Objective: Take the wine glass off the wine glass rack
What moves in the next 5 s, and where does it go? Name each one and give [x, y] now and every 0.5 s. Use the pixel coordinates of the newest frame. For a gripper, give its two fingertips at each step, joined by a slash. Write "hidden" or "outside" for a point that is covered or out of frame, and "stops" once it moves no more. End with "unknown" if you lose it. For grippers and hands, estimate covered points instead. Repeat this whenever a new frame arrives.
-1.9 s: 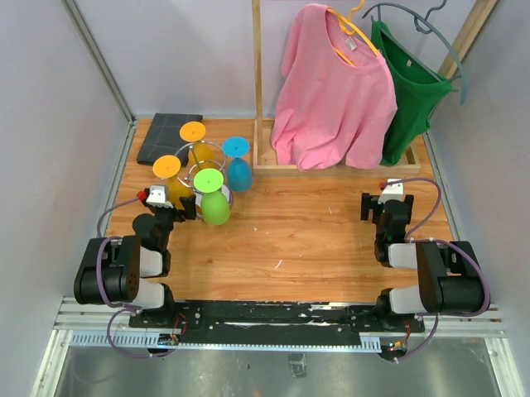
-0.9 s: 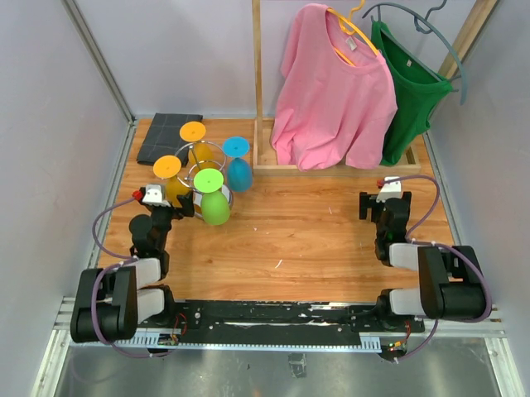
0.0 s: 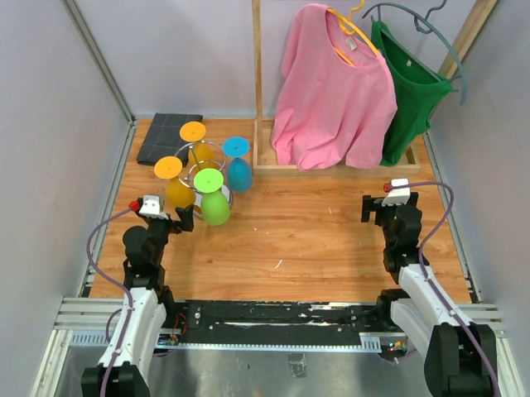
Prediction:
robot's left gripper: [163, 201]/[191, 203] [154, 198]/[184, 199] [149, 198]/[180, 198] [133, 178]/[168, 179] [142, 155]/[171, 148] [144, 164]/[165, 149] [149, 176]/[161, 160] [151, 175]/[160, 160] [153, 177]/[158, 164] [157, 174]/[160, 166] [159, 174]/[161, 168]
robot's right gripper: [367, 200]/[398, 198] [367, 203]/[398, 201] [371, 205]/[403, 204] [385, 181]/[421, 181] [387, 159]/[424, 160] [378, 168]/[413, 168] [375, 169]/[409, 169] [374, 170]/[409, 170] stops

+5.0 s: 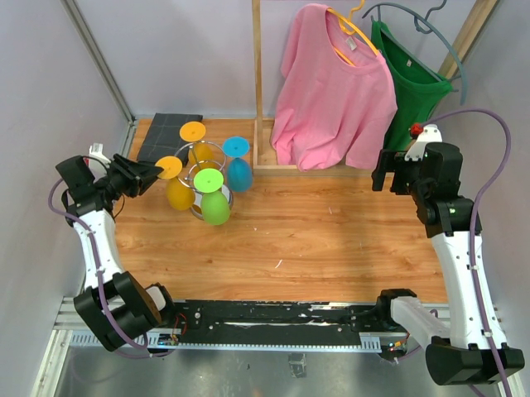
robot's right gripper: [374, 173]/[408, 174] [373, 174]/[407, 174] [372, 174]/[407, 174] [372, 175]/[406, 175] [371, 177]/[404, 178] [370, 178]/[404, 179] [370, 180]/[403, 180] [369, 181]/[402, 182] stops

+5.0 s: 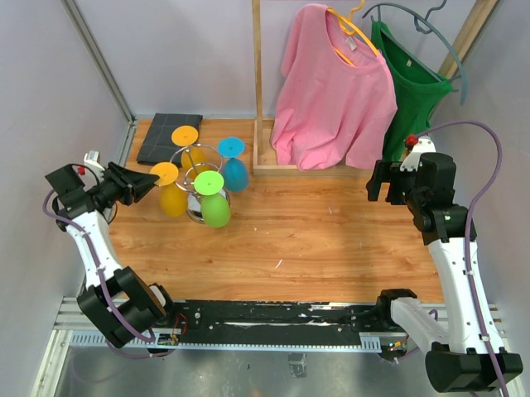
yellow plastic wine glass: [170, 189] [168, 189] [170, 185] [169, 184] [164, 192] [154, 192] [147, 189] [140, 179] [129, 151] [160, 96] [224, 68]
robot's left gripper: [157, 181]/[157, 176] [157, 180]/[157, 180] [157, 176]/[157, 176] [155, 176]/[155, 176] [149, 184]/[149, 184] [139, 185]/[139, 185] [133, 183]/[133, 183] [126, 174]/[126, 174] [118, 152]/[118, 152] [158, 113]/[158, 113] [233, 103]/[233, 103]
robot's right gripper: [368, 185]/[401, 185] [368, 185]/[401, 185] [367, 185]/[400, 186] [366, 184]/[399, 185] [366, 184]/[398, 185] [365, 183]/[397, 183] [364, 182]/[396, 183] [362, 182]/[394, 182] [360, 178]/[390, 178] [361, 173]/[393, 172] [370, 159]/[404, 156]

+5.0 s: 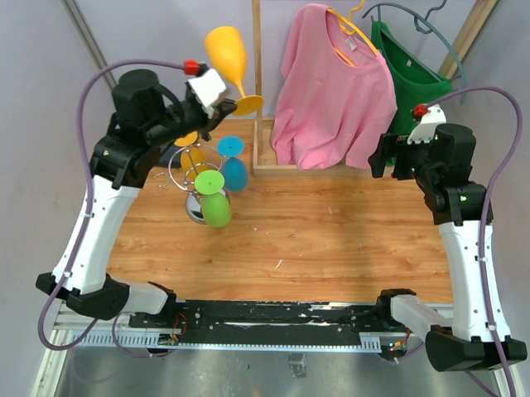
yellow plastic wine glass: [230, 66] [299, 115] [319, 152] [336, 178] [342, 198] [345, 202] [350, 203] [363, 208] [386, 215] [406, 207] [410, 209]
robot's left gripper: [237, 105]/[237, 105] [286, 157]/[286, 157] [295, 187]/[294, 187] [306, 206]/[305, 206] [307, 223]/[307, 223] [313, 224]/[313, 224] [312, 224]/[312, 224] [306, 216]/[291, 232] [293, 151]/[301, 187] [282, 154]/[295, 192] [277, 156]/[291, 195]
robot's right gripper: [370, 158]/[404, 156] [382, 136]/[420, 135] [362, 150]/[394, 146] [356, 177]/[383, 167] [358, 191]/[384, 178] [344, 203]/[367, 190] [351, 205]/[359, 200] [363, 199]/[364, 198] [375, 212]/[376, 212] [397, 201]/[399, 201] [398, 206]/[399, 206]

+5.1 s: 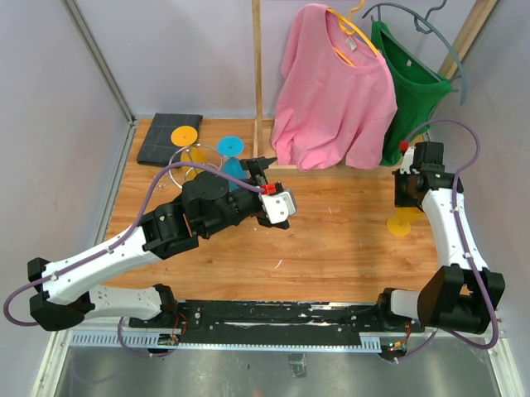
robot's left gripper: [276, 158]/[290, 196] [275, 160]/[289, 198] [250, 148]/[272, 182] [174, 121]/[209, 137] [121, 93]/[156, 93] [155, 130]/[169, 115] [165, 138]/[173, 119] [168, 141]/[173, 123] [171, 142]/[174, 128] [173, 141]/[174, 134] [174, 138]/[174, 138]
robot's right gripper: [399, 204]/[400, 204] [388, 202]/[413, 202] [408, 182]/[442, 183] [409, 183]/[445, 184] [406, 183]/[441, 184] [401, 183]/[439, 184] [390, 181]/[427, 179] [388, 180]/[424, 178] stops

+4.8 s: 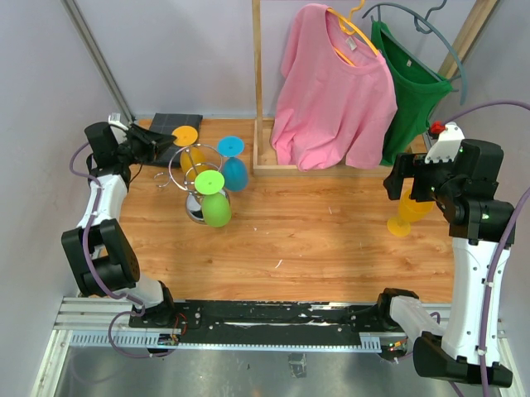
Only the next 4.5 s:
yellow plastic wine glass: [190, 152] [189, 151] [188, 147] [183, 146] [179, 146] [161, 128] [166, 95] [227, 90] [292, 143] [318, 180]
robot's left gripper: [174, 139]/[174, 137] [175, 138]/[175, 138] [174, 133]/[174, 133] [168, 132]/[168, 132] [162, 133]/[162, 133] [143, 120]/[143, 120] [156, 96]/[156, 96] [232, 122]/[232, 122] [274, 182]/[274, 182] [289, 224]/[289, 224]
robot's right gripper: [386, 181]/[421, 179] [386, 181]/[421, 179] [385, 182]/[421, 180] [385, 182]/[421, 180] [385, 182]/[420, 179] [384, 181]/[419, 179] [379, 166]/[413, 162] [375, 140]/[410, 132] [368, 136]/[398, 130] [357, 155]/[382, 145]

